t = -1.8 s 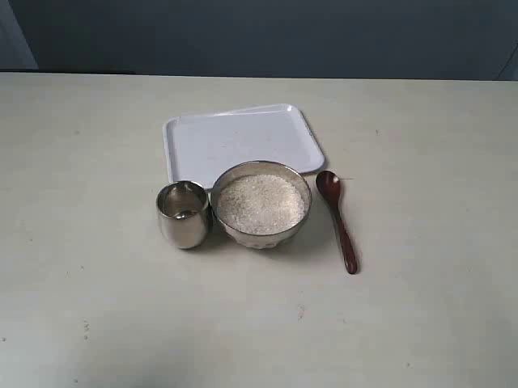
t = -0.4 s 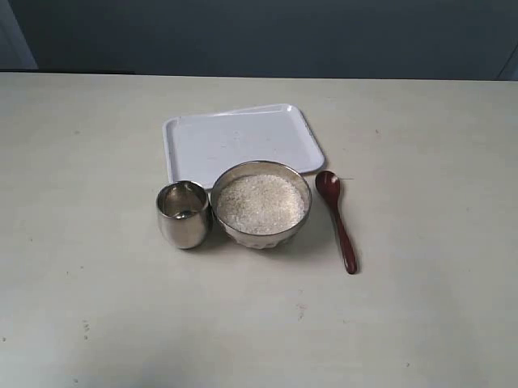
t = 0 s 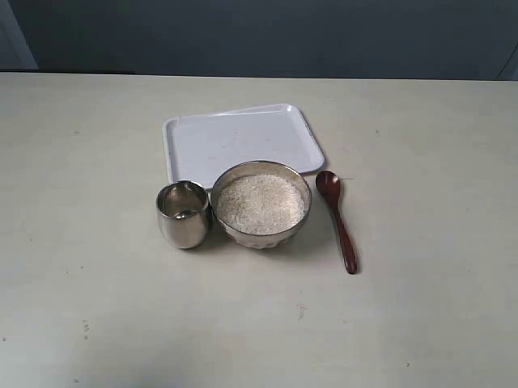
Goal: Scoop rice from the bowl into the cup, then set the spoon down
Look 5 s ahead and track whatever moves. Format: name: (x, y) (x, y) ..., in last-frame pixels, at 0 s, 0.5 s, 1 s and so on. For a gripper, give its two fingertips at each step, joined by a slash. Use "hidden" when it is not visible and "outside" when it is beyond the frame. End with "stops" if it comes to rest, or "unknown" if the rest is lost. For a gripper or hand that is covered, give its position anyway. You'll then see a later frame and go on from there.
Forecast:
dark red wooden spoon: (338, 218) (338, 218) (338, 218) (338, 218) (338, 218) (338, 218) (336, 218) (353, 225) (374, 178) (324, 186) (307, 199)
robot's right gripper: outside (477, 118)/(478, 118) (377, 228)/(377, 228) (371, 272)/(371, 272) (359, 278)/(386, 264) (351, 277)/(380, 264) (327, 258)/(357, 251) (351, 268)/(364, 264) (437, 208)/(445, 193) (377, 186)/(377, 169) (359, 186)/(358, 170)

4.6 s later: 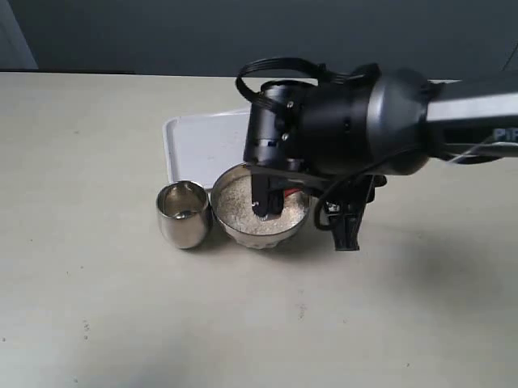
dark red wooden spoon: (311, 192) (306, 200) (302, 209) (295, 212) (282, 196) (277, 187) (271, 178) (243, 184) (227, 186) (226, 180) (226, 178)
robot's right gripper: (366, 192)/(365, 176) (359, 188)/(358, 172) (356, 209)/(355, 193) (353, 226)/(352, 211) (335, 220)/(337, 204) (345, 226)/(349, 212) (324, 206)/(328, 191) (300, 209)/(305, 195) (279, 212)/(283, 197) (276, 195)/(278, 179) (275, 195)/(277, 179)

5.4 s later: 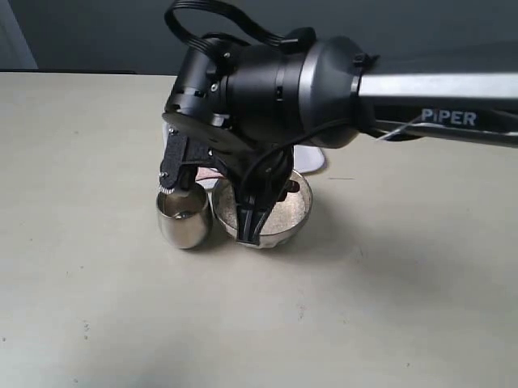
robot's right gripper: (275, 194)/(277, 178) (280, 203)/(283, 188) (269, 199)/(271, 183) (272, 200)/(274, 184) (274, 201)/(277, 185) (284, 216)/(287, 200) (276, 201)/(278, 185) (280, 204)/(281, 187) (275, 194)/(276, 178) (282, 193)/(282, 176) (273, 180)/(274, 164)

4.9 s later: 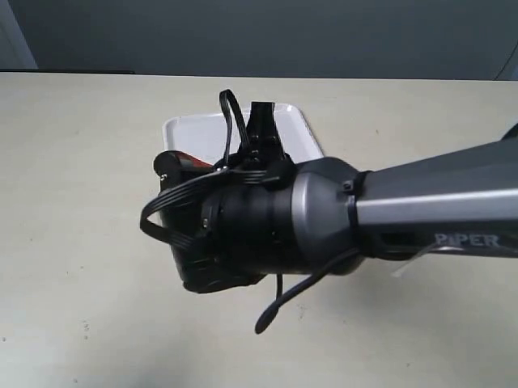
dark red wooden spoon: (223, 173) (246, 145) (269, 116) (278, 92) (262, 117) (239, 148) (229, 154) stops
robot's right gripper: (277, 182)/(277, 165) (305, 135)/(310, 120) (321, 113)/(332, 104) (306, 142)/(315, 134) (295, 130)/(306, 121) (296, 135)/(310, 124) (360, 85)/(362, 83) (503, 9)/(503, 9) outside stops

